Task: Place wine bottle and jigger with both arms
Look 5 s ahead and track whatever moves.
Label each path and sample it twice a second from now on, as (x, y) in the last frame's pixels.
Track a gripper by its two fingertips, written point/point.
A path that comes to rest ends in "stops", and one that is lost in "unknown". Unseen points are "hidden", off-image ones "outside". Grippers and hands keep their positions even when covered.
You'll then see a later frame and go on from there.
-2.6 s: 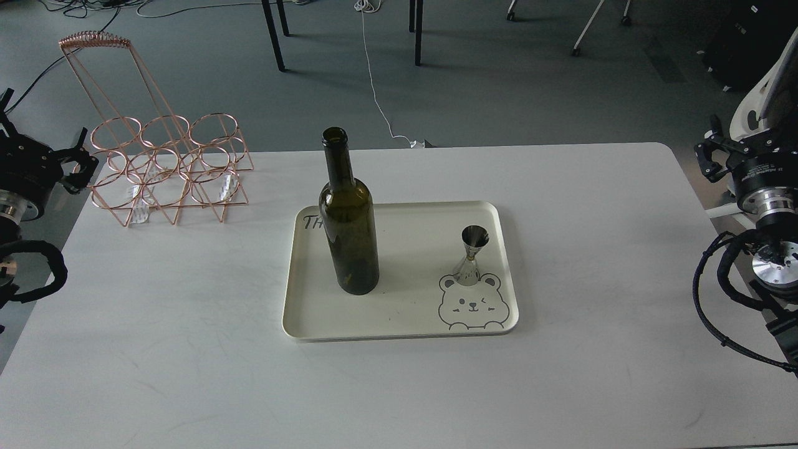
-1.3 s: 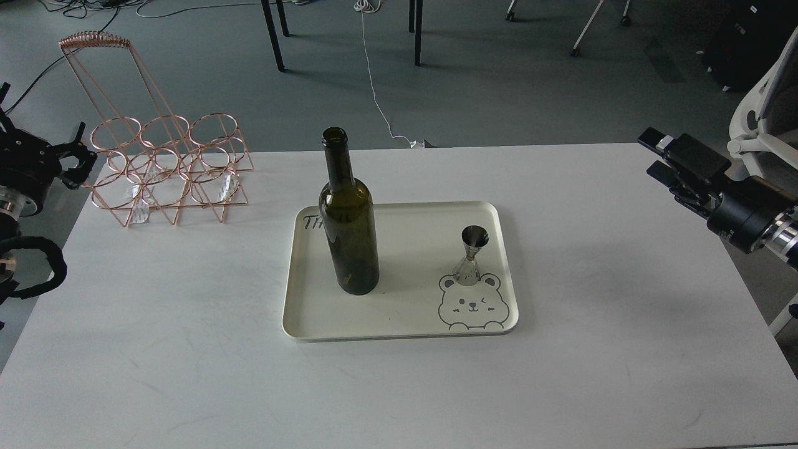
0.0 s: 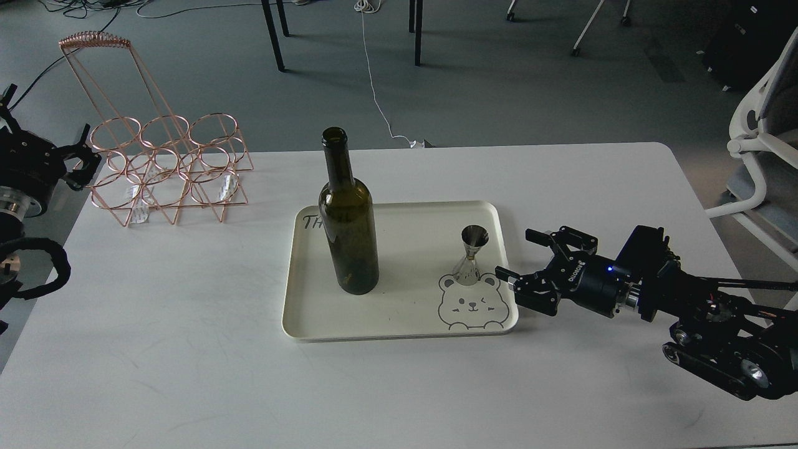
steel jigger: (471, 256) (471, 256) (471, 256) (470, 256) (466, 256) (470, 245) (519, 213) (614, 201) (641, 229) (630, 238) (626, 243)
robot's left gripper: (12, 90)/(80, 125) (7, 87)/(76, 121) (1, 86)/(70, 120) outside/(68, 119) outside/(67, 119) outside/(67, 119) outside/(66, 119) (3, 85)/(73, 119) outside/(65, 117) stops
robot's right gripper: (499, 271)/(527, 238) (462, 280)/(483, 249) (457, 267)/(474, 244) (459, 260)/(468, 249) (462, 257)/(463, 254) (457, 255)/(457, 254) (497, 200)/(497, 200) (620, 205)/(621, 205) (634, 229)/(636, 229) (617, 236)/(633, 232) (620, 254)/(650, 246)

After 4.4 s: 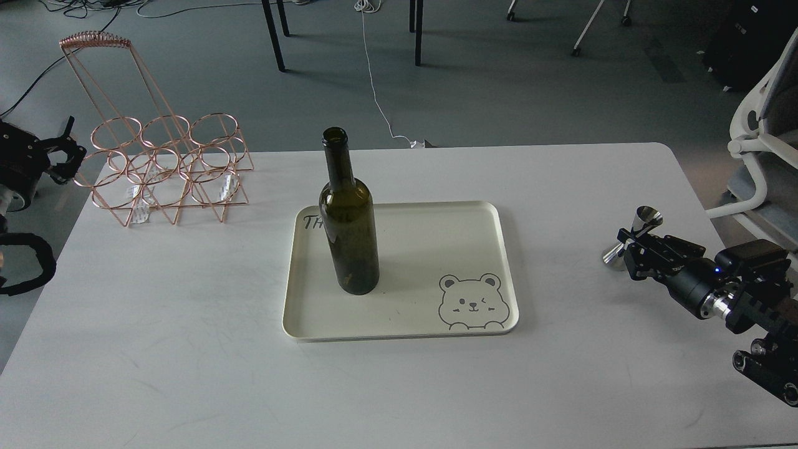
robot's left gripper: outside/(64, 117) outside/(62, 116) outside/(62, 113) outside/(53, 106) outside/(24, 95) outside (248, 52)/(223, 59) (307, 149)/(270, 111) (335, 175)/(302, 135) (365, 173)/(340, 144) (360, 168)/(348, 154)
robot's right gripper: (618, 235)/(634, 231) (618, 251)/(647, 244) (677, 198)/(719, 188) outside outside/(711, 21) outside/(732, 51) outside/(749, 41) outside/(752, 37) outside/(755, 36) outside/(756, 34) outside/(762, 34)

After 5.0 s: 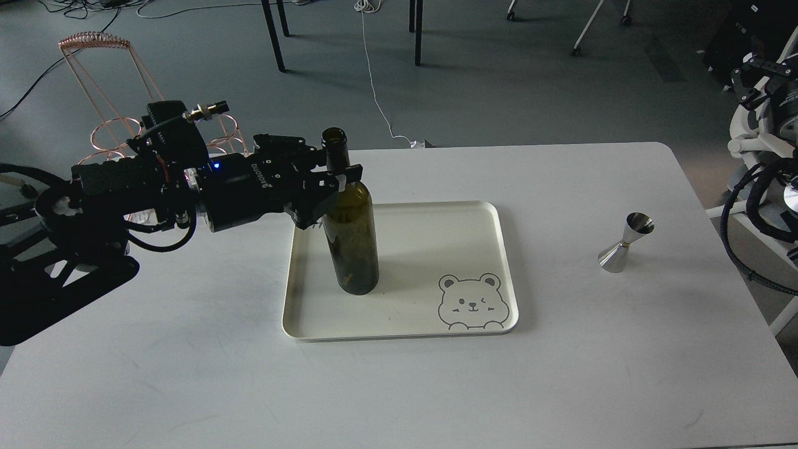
dark green wine bottle: (349, 220) (339, 198) (288, 156) (213, 120) (165, 96) (172, 96) (168, 98) (177, 104) (187, 114) stops
robot's left gripper: (359, 168)/(348, 154) (354, 156)/(348, 149) (279, 94)/(274, 89) outside (137, 9)/(132, 7) (149, 18)/(143, 16) (142, 16)/(137, 14) (156, 34)/(150, 32) (172, 48)/(153, 41) (182, 62)/(145, 47) (178, 49)/(160, 41)
robot's right gripper: outside/(762, 34) outside/(763, 34) outside/(773, 28) stops

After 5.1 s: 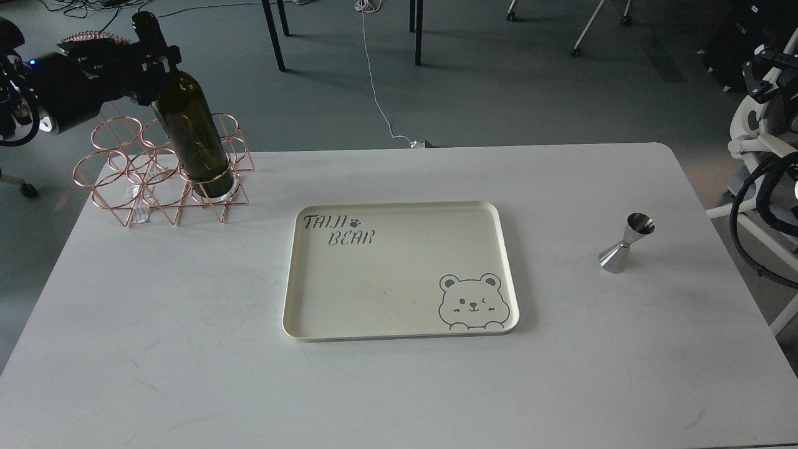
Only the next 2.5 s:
dark green wine bottle: (190, 116) (192, 128) (191, 142) stops
robot's left gripper: (177, 49)/(161, 42) (184, 59)/(149, 44) (176, 37)/(134, 22) outside outside outside/(13, 78)
robot's right gripper: outside/(774, 25) outside/(775, 25) outside/(775, 25) outside/(780, 21) outside outside/(758, 50)

